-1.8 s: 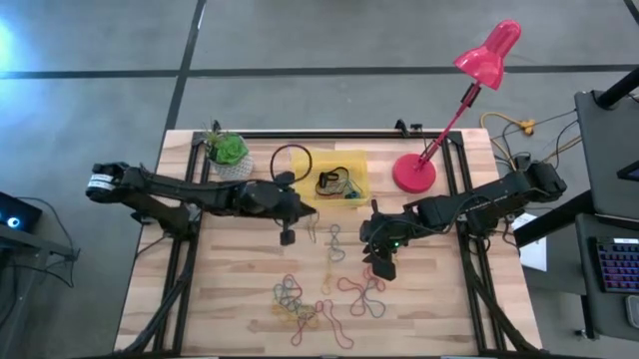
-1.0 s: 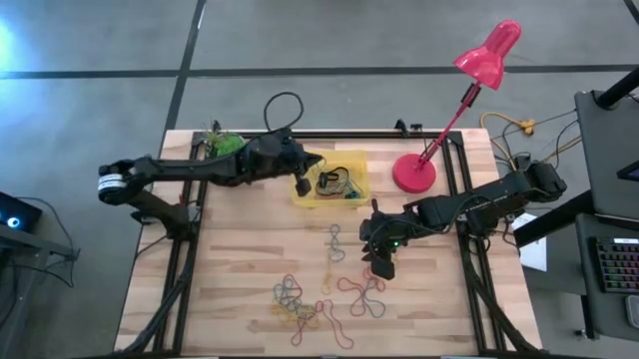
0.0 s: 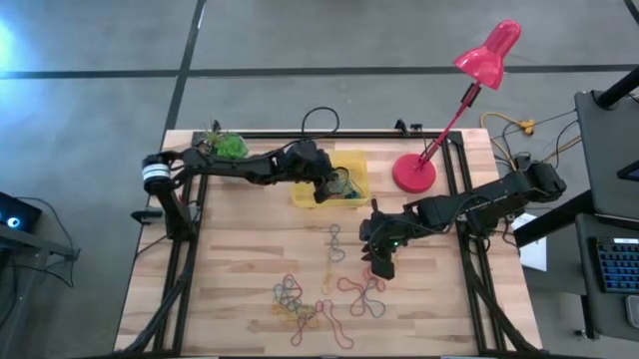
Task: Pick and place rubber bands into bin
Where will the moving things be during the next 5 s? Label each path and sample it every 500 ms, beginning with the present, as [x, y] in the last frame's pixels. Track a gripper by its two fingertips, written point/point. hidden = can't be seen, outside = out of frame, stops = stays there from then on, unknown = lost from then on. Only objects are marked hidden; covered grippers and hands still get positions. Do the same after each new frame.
robot's left gripper: [335, 169]/[337, 174] [327, 174]/[329, 182] [304, 184]/[305, 192] [294, 184]/[295, 191] stops
robot's right gripper: [362, 260]/[362, 254] [380, 255]/[381, 249] [390, 257]/[393, 251] [389, 255]/[395, 248] [387, 260]/[393, 253] [393, 264]/[399, 257] [395, 262]/[400, 257] [395, 257]/[398, 255] [395, 253]/[395, 253] [389, 243]/[389, 243] [368, 247]/[368, 247]

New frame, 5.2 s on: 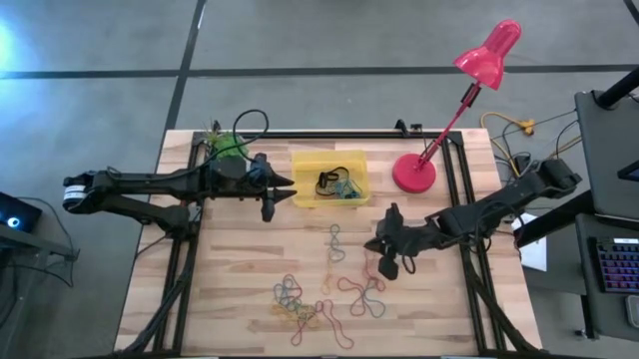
yellow rubber band: [366, 260] [357, 238] [351, 195] [344, 173] [330, 170] stops
robot's left gripper: [295, 183]/[297, 190] [295, 183]/[296, 191] [296, 182]/[298, 189] [297, 182]/[299, 189] [297, 182]/[299, 189] [297, 183]/[299, 190] [298, 217]/[298, 224] [305, 222]/[305, 229] [301, 219]/[301, 226] [298, 219]/[298, 226] [295, 218]/[295, 225]
robot's right gripper: [364, 247]/[364, 247] [354, 226]/[354, 226] [353, 174]/[353, 174] [345, 158]/[345, 158] [329, 162]/[329, 161] [330, 164]/[332, 161] [350, 216]/[351, 208] [341, 237]/[344, 230] [334, 241]/[337, 236] [331, 242]/[334, 238] [338, 243]/[340, 239]

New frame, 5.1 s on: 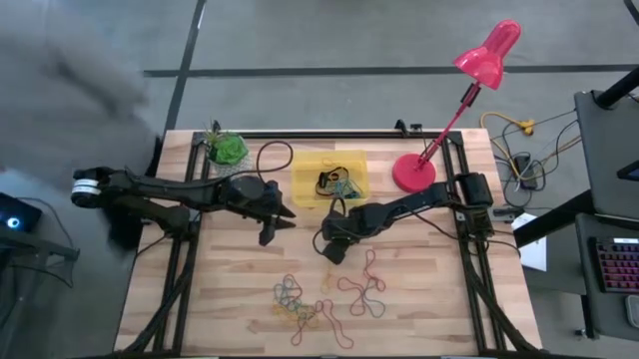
blue rubber band: hidden hidden hidden hidden [327, 170] [335, 178] stops
robot's left gripper: [296, 217]/[296, 224] [298, 216]/[298, 223] [298, 214]/[298, 221] [298, 214]/[298, 221] [300, 213]/[300, 220] [300, 213]/[300, 220] [300, 211]/[300, 218] [298, 217]/[298, 224] [285, 247]/[283, 255] [308, 243]/[306, 251] [328, 240]/[326, 248]
robot's right gripper: [339, 243]/[341, 240] [341, 242]/[341, 242] [335, 237]/[335, 237] [331, 217]/[331, 217] [330, 172]/[330, 172] [345, 156]/[345, 156] [346, 167]/[347, 164] [342, 198]/[344, 190] [360, 240]/[361, 234] [371, 254]/[372, 248] [380, 243]/[382, 237]

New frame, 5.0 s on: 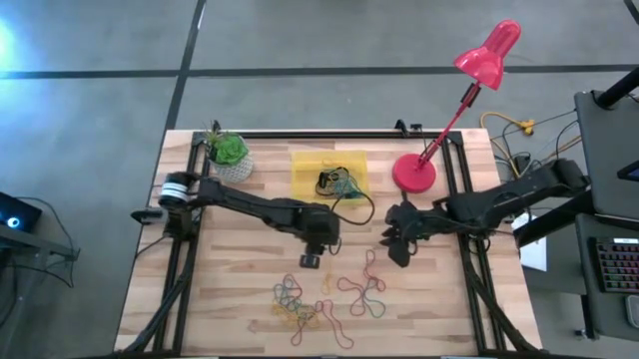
yellow rubber band: [329, 271] [329, 271] [329, 271] [329, 271] [329, 268] [330, 262] [330, 247] [331, 231] hidden hidden hidden
robot's left gripper: [328, 240]/[326, 248] [329, 243]/[328, 250] [333, 241]/[332, 249] [330, 243]/[330, 250] [324, 249]/[324, 252] [318, 249]/[318, 249] [324, 238]/[324, 238] [328, 216]/[328, 216] [327, 205]/[327, 205] [327, 237]/[327, 239] [337, 225]/[334, 237]

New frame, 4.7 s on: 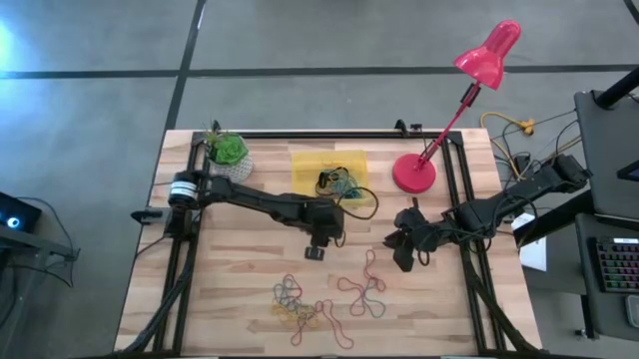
robot's left gripper: [332, 232]/[331, 239] [339, 223]/[336, 234] [339, 223]/[335, 234] [336, 229]/[333, 239] [331, 237]/[328, 247] [332, 242]/[331, 245] [338, 233]/[338, 233] [343, 224]/[343, 224] [348, 210]/[348, 210] [337, 170]/[337, 170] [330, 171]/[331, 177]

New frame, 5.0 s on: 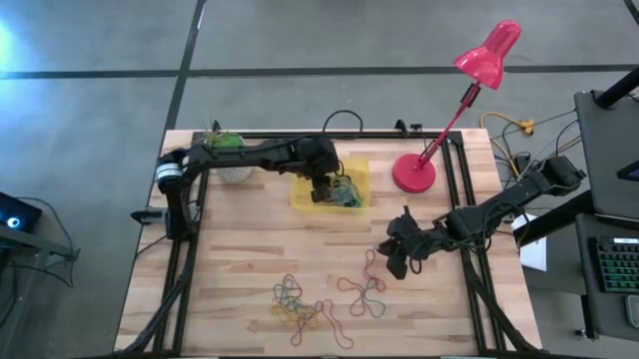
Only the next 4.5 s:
red rubber band: [373, 271] [373, 271] [373, 271] [373, 271] hidden hidden hidden [373, 268] [360, 224] [348, 185]
robot's left gripper: [330, 171]/[331, 177] [320, 180]/[322, 189] [298, 206]/[299, 217] [289, 209]/[291, 218] [292, 209]/[293, 218] [292, 209]/[294, 218] [292, 208]/[294, 217] [294, 207]/[295, 216] [296, 204]/[297, 214] [297, 202]/[298, 212]
robot's right gripper: [377, 251]/[378, 248] [380, 259]/[380, 257] [375, 274]/[374, 269] [370, 278]/[367, 267] [370, 281]/[367, 270] [372, 275]/[371, 270] [373, 271]/[373, 271] [366, 263]/[366, 263] [353, 214]/[353, 214] [347, 174]/[347, 174]

